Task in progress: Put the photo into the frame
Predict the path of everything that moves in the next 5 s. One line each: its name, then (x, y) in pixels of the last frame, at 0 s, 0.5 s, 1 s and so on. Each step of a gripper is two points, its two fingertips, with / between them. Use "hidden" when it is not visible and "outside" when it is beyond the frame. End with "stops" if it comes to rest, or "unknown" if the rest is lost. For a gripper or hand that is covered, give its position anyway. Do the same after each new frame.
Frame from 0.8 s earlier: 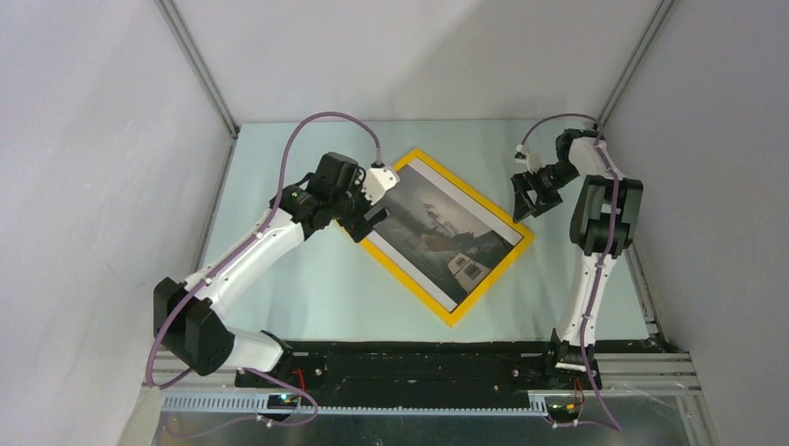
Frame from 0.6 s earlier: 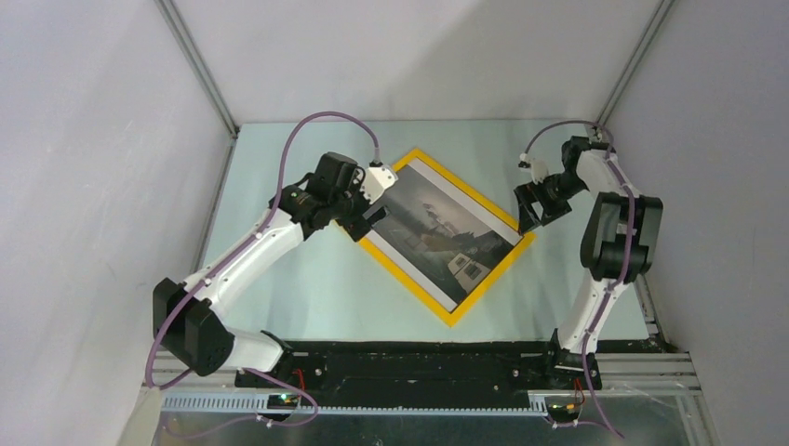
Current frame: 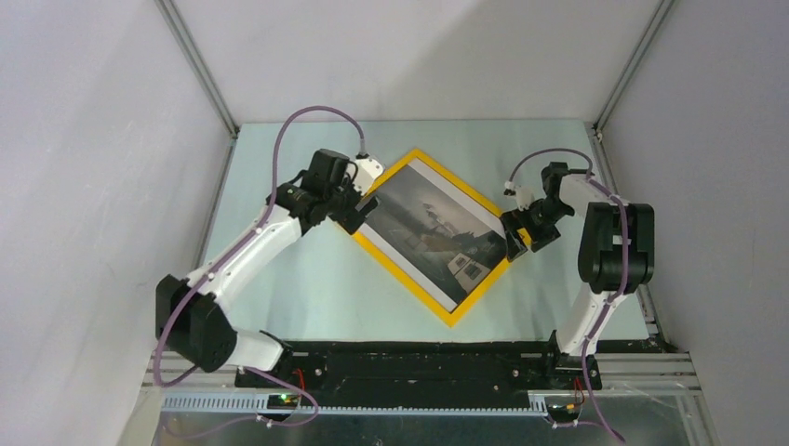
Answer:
robot's left gripper: (333, 192)/(359, 217) (323, 194)/(352, 202) (336, 210)/(364, 212) (342, 222)/(367, 222) (341, 227)/(366, 226) (341, 227)/(366, 226) (341, 236)/(365, 236) (339, 253)/(362, 252) (337, 267)/(359, 269) (302, 233)/(330, 237) (249, 190)/(288, 191)
robot's right gripper: (509, 259)/(532, 250) (507, 235)/(532, 232) (496, 214)/(519, 213) (486, 209)/(509, 210) (513, 209)/(540, 210) (519, 243)/(546, 246) (503, 234)/(529, 237) (491, 208)/(515, 210) (480, 195)/(503, 194) (534, 178)/(565, 177) (559, 195)/(594, 199)

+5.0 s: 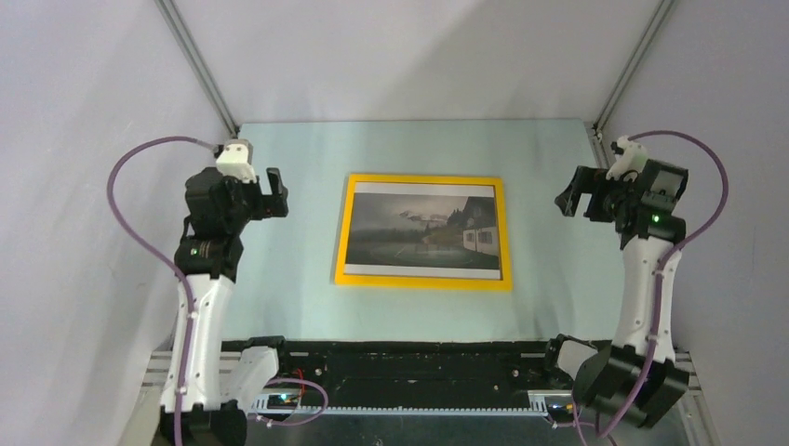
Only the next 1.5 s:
robot's left gripper: (244, 189)/(284, 189) (254, 207)/(292, 206) (249, 203)/(288, 202) (246, 205)/(284, 203)
robot's right gripper: (558, 199)/(593, 202) (554, 218)/(593, 217) stops

